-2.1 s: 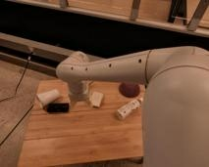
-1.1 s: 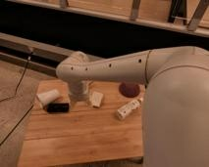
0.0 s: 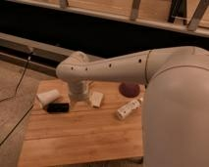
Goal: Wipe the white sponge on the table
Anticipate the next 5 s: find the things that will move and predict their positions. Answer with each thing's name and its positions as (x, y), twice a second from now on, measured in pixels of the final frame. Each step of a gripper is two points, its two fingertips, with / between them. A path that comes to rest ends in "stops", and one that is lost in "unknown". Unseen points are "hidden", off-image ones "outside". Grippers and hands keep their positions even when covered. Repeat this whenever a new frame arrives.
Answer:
white sponge: (96, 99) (96, 99) (96, 99) (96, 99) (96, 99) (96, 99) (96, 99) (96, 100) (95, 103) (93, 106) (91, 110)
robot's right gripper: (73, 110)/(93, 108) (73, 110)/(93, 108) (83, 109)/(102, 105) (87, 103)/(105, 100) (88, 102)/(104, 100) (89, 102)/(105, 100) (92, 102)/(102, 101) (96, 103)/(97, 103) (95, 104)/(97, 104) (93, 107)/(94, 106) (91, 113)/(92, 113)

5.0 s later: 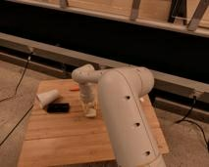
white sponge: (91, 110) (94, 114) (105, 107) (106, 101) hidden hidden hidden hidden (91, 107) (95, 112) (102, 112)
robot's right gripper: (91, 113)/(92, 113) (101, 115)/(102, 115) (108, 107)/(109, 107) (106, 102)/(107, 102) (99, 100)/(100, 100) (92, 100)/(93, 99) (87, 102)/(88, 101) (86, 107)/(87, 106) (87, 112)/(89, 111) (95, 117)/(96, 117) (104, 114)/(105, 114)

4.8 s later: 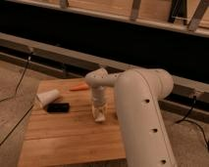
white sponge: (100, 115) (104, 109) (102, 109) (99, 109) (95, 109) (90, 110) (90, 110) (94, 109) (103, 108) (101, 105) (99, 102)
robot's right gripper: (101, 117)/(102, 116) (104, 112)/(106, 111) (102, 113)/(103, 112) (95, 113)/(96, 113) (89, 113)/(90, 113) (83, 115)/(84, 114) (84, 114)/(85, 114) (93, 112)/(94, 112) (103, 111)/(104, 110) (106, 107)/(107, 106) (100, 103)/(101, 102)

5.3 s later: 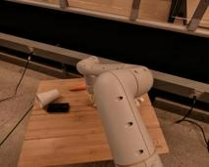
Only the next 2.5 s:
white sponge: (97, 101) (93, 101) stops
robot's right gripper: (96, 102)/(97, 102) (89, 105)/(94, 103) stops

